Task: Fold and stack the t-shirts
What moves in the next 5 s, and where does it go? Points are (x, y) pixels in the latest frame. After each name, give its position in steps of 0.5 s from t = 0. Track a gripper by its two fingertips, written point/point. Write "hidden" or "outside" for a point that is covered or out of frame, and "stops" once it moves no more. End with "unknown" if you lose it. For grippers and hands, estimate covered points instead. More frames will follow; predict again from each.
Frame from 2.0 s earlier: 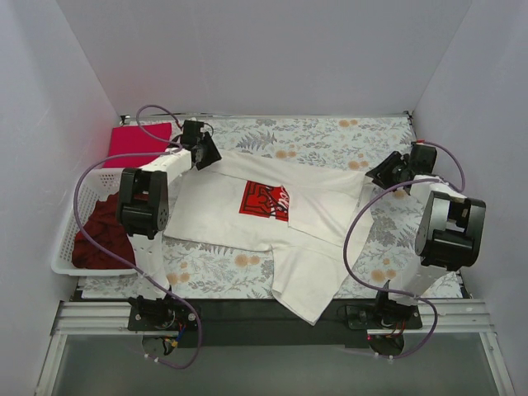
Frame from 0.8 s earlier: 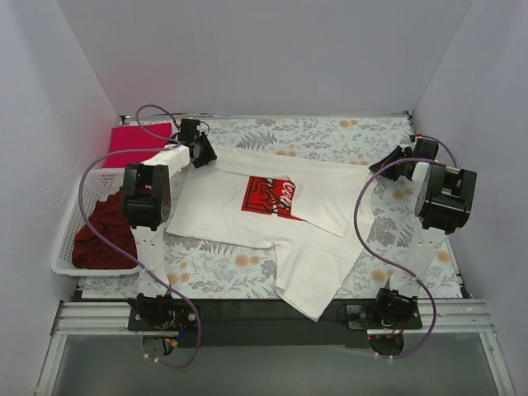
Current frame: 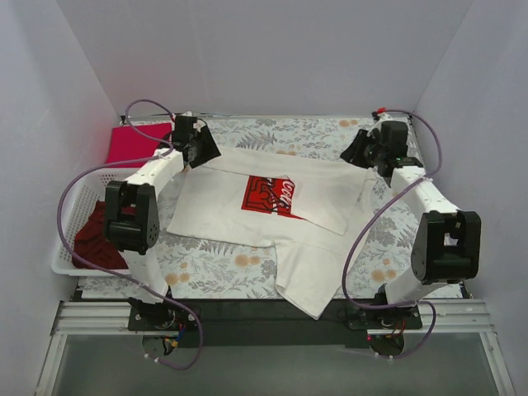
white t-shirt with red print: (282, 215) (282, 215) (283, 214) (287, 209) (292, 201) stops
robot's left gripper: (207, 161)/(220, 154) (201, 202)/(216, 196) (197, 201)/(213, 196) (197, 204)/(213, 198) (196, 206)/(211, 200) (184, 220)/(199, 212) (182, 235)/(194, 227) (181, 241)/(193, 234) (182, 236)/(193, 229) (187, 237)/(190, 235) (188, 235)/(190, 234)
robot's right gripper: (342, 155)/(346, 157) (312, 200)/(316, 200) (344, 186)/(351, 187) (353, 159)/(360, 160) (357, 146)/(365, 147) (339, 200)/(348, 201) (346, 216)/(355, 218) (347, 218)/(356, 220) (348, 220)/(357, 221) (355, 223)/(364, 224) (367, 229)/(377, 232)

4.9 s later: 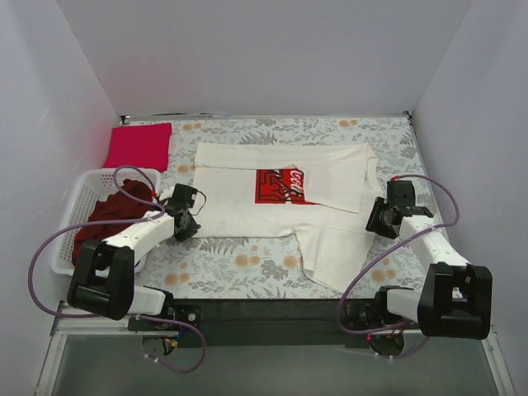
white t-shirt with red print: (292, 201) (292, 201) (292, 201) (292, 203) (293, 198) (292, 186) stops
robot's left gripper: (188, 235)/(190, 234) (188, 235)/(190, 234) (188, 235)/(190, 234) (189, 235)/(191, 234) (188, 205)/(189, 204) (188, 188)/(189, 187) (192, 182)/(193, 181) (192, 183)/(195, 181) (181, 184)/(198, 173) (181, 209)/(200, 199) (181, 210)/(201, 201)
robot's right gripper: (368, 229)/(378, 233) (368, 232)/(376, 236) (366, 232)/(372, 235) (373, 237)/(373, 237) (377, 213)/(377, 213) (376, 194)/(376, 194) (374, 183)/(374, 183) (372, 188)/(373, 188) (367, 179)/(374, 182) (349, 226)/(358, 227) (355, 231)/(366, 232)

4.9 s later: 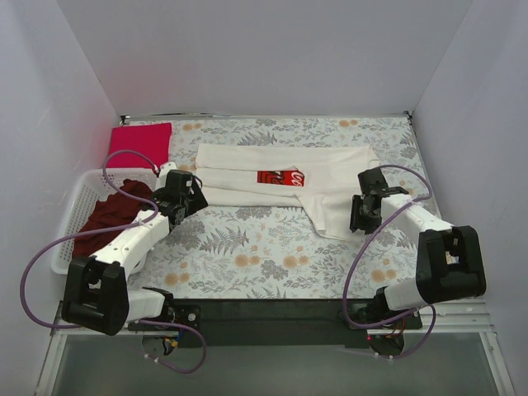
robot's left gripper: (181, 211)/(201, 201) (181, 210)/(201, 201) (182, 210)/(201, 201) (183, 214)/(202, 205) (183, 215)/(202, 207) (183, 216)/(202, 208) (194, 199)/(207, 191) (199, 197)/(211, 190) (197, 201)/(209, 195) stops
robot's right gripper: (354, 230)/(365, 232) (359, 231)/(361, 231) (353, 169)/(353, 169) (339, 145)/(339, 145) (343, 137)/(343, 137) (340, 138)/(347, 140) (352, 160)/(354, 161) (288, 186)/(289, 186) (275, 183)/(276, 183) (288, 159)/(290, 159) (352, 185)/(355, 187)

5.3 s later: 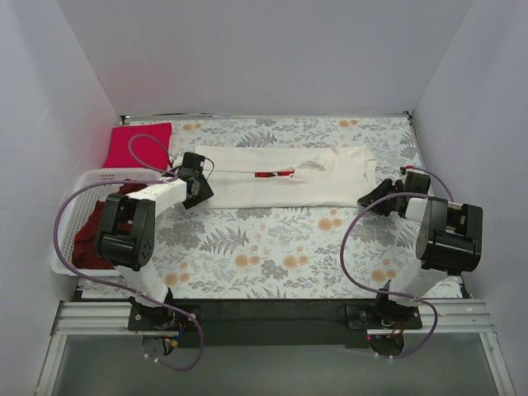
white t-shirt with red print: (285, 177) (281, 184) (277, 191) stops
robot's left gripper: (194, 204)/(206, 198) (188, 223)/(200, 216) (206, 194)/(227, 189) (270, 161)/(288, 171) (298, 159)/(309, 173) (300, 168)/(308, 178) (307, 169)/(308, 171) (307, 172)/(308, 173) (305, 173)/(306, 174) (303, 173)/(304, 174) (300, 186)/(301, 187)
robot's right gripper: (360, 200)/(362, 202) (378, 210)/(380, 213) (354, 186)/(359, 190) (340, 170)/(346, 172) (339, 166)/(345, 168) (338, 163)/(344, 166) (326, 153)/(332, 155) (317, 148)/(323, 150) (322, 148)/(322, 148) (332, 149)/(332, 149) (333, 169)/(333, 169)

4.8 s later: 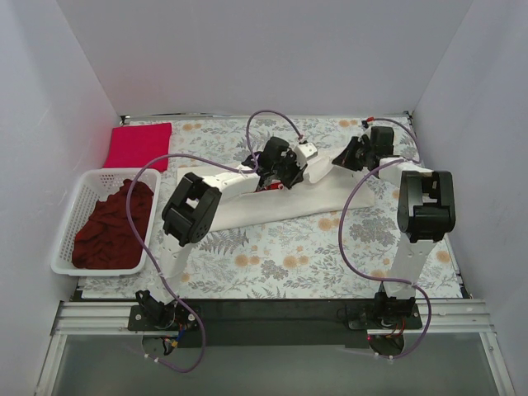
robot's left gripper: (302, 179)/(303, 181) (299, 188)/(302, 193) (308, 163)/(310, 166) (305, 197)/(306, 198) (299, 192)/(301, 194) (294, 176)/(303, 177) (286, 182)/(297, 180) (289, 183)/(296, 181) (288, 180)/(290, 179) (283, 180)/(285, 179) (282, 179)/(289, 177)
robot's right gripper: (333, 161)/(333, 161) (335, 172)/(337, 173) (336, 153)/(340, 154) (325, 166)/(327, 167) (343, 160)/(345, 162) (331, 155)/(334, 156) (325, 161)/(328, 163) (325, 163)/(327, 164) (327, 167)/(330, 169) (334, 165)/(337, 167) (334, 153)/(337, 155)

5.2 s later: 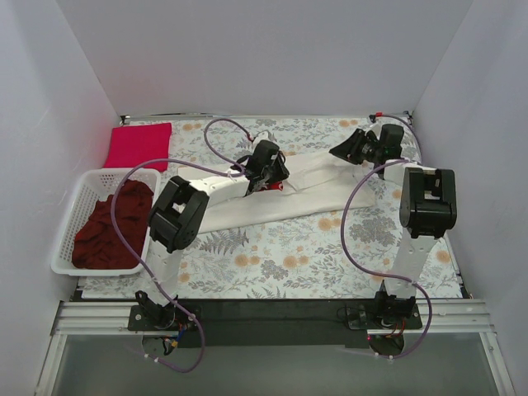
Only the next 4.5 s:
white t-shirt with red print: (276, 191) (276, 191) (276, 191) (276, 191) (266, 190) (274, 203) (279, 208) stops
robot's left gripper: (284, 174)/(289, 173) (302, 176)/(304, 176) (285, 171)/(299, 170) (228, 160)/(245, 159) (223, 185)/(238, 184) (249, 243)/(265, 240) (245, 216)/(258, 211) (223, 235)/(237, 231) (224, 245)/(237, 241) (228, 248)/(239, 244)
robot's right gripper: (329, 151)/(332, 152) (316, 163)/(318, 165) (324, 162)/(327, 164) (336, 193)/(340, 195) (334, 179)/(338, 181) (324, 147)/(327, 149) (312, 155)/(315, 157) (278, 172)/(281, 173) (283, 177)/(286, 179) (315, 166)/(318, 168)

